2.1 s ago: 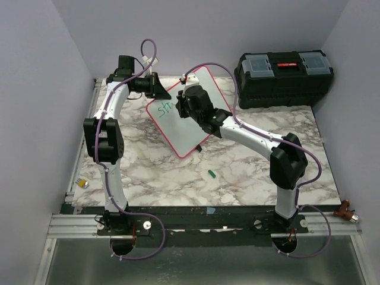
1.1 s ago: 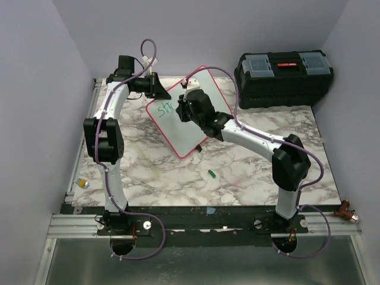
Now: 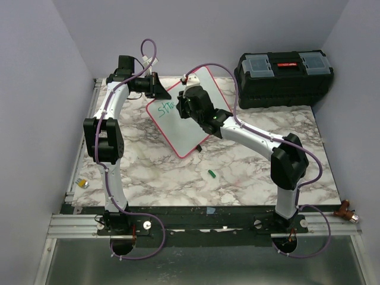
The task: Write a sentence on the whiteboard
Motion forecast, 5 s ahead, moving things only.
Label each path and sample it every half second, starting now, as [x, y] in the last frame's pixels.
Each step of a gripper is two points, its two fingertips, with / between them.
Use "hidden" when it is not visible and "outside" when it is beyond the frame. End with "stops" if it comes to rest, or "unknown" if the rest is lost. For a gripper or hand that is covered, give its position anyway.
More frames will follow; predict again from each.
white marker with green tip: [178, 106] [178, 105] [180, 102] [179, 99] [180, 104] [181, 106] [178, 101] [180, 100] [183, 102] [186, 103] [189, 99]
robot's right gripper: [178, 106]/[179, 105] [179, 105]/[180, 104] [181, 101]/[182, 101] [179, 99]/[181, 98] [180, 103]/[181, 103] [182, 105]/[183, 105] [178, 100]/[179, 100] [181, 99]/[182, 98] [183, 102]/[184, 101] [185, 104]/[187, 104] [193, 97]/[195, 97]

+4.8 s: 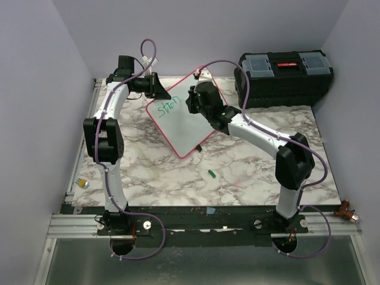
white marker with green tip: [187, 102] [193, 95] [190, 94] [187, 94] [186, 96] [187, 99] [188, 97] [187, 94] [189, 97] [190, 101] [189, 103]
robot's right gripper: [189, 100]/[190, 100] [193, 94]/[194, 94] [189, 93]/[190, 92] [187, 93]/[188, 93] [186, 97]/[187, 97] [188, 98]/[189, 98] [189, 97]/[190, 96] [188, 93]/[189, 93] [188, 96]/[189, 96] [190, 103]/[191, 103] [189, 104]/[190, 104]

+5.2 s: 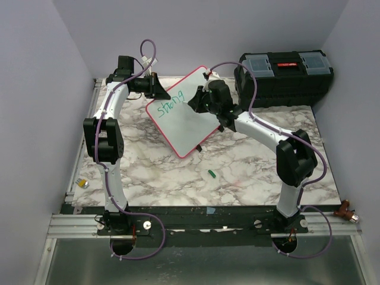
white marker with green tip: [189, 103] [190, 109] [188, 117] [177, 133] [172, 133] [170, 129] [173, 124] [170, 122] [167, 119] [169, 123] [172, 128]
robot's right gripper: [189, 103]/[190, 103] [192, 99]/[193, 99] [188, 118]/[189, 118] [176, 132]/[177, 131] [172, 132]/[173, 131] [170, 128]/[171, 128] [173, 124]/[174, 123] [170, 121]/[171, 121] [167, 120]/[168, 119] [170, 124]/[171, 123] [174, 130]/[175, 129]

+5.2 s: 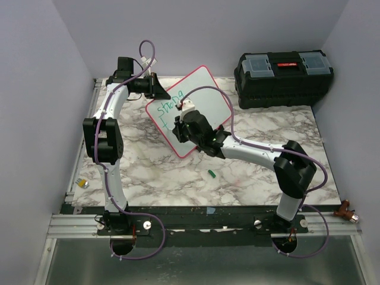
white marker with green tip: [174, 131] [174, 126] [172, 121] [172, 120] [175, 124] [175, 122] [174, 121] [176, 122] [179, 126] [180, 124] [181, 119]
robot's right gripper: [175, 130]/[176, 129] [175, 125]/[176, 124] [171, 117]/[173, 117] [171, 118]/[172, 118] [177, 127]/[178, 126] [177, 127]/[178, 127] [174, 120]/[175, 120] [175, 119]/[177, 119] [179, 125]/[180, 125] [180, 126]/[182, 125] [184, 116]/[185, 116]

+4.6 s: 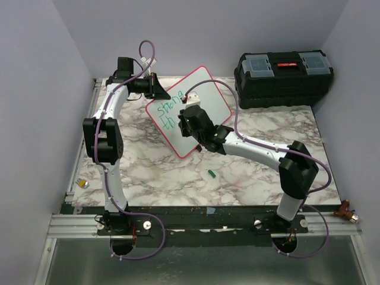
white marker with green tip: [180, 123] [181, 118] [181, 115] [179, 117] [181, 121] [183, 123] [181, 118] [182, 114] stops
robot's right gripper: [181, 123]/[182, 122] [184, 115]/[185, 115] [180, 114]/[181, 114] [180, 116]/[181, 116] [182, 121]/[183, 120] [184, 123]/[185, 123] [182, 118]/[183, 117] [182, 113]/[183, 113] [183, 112]/[184, 111] [184, 112]/[185, 112] [184, 115]/[185, 115]

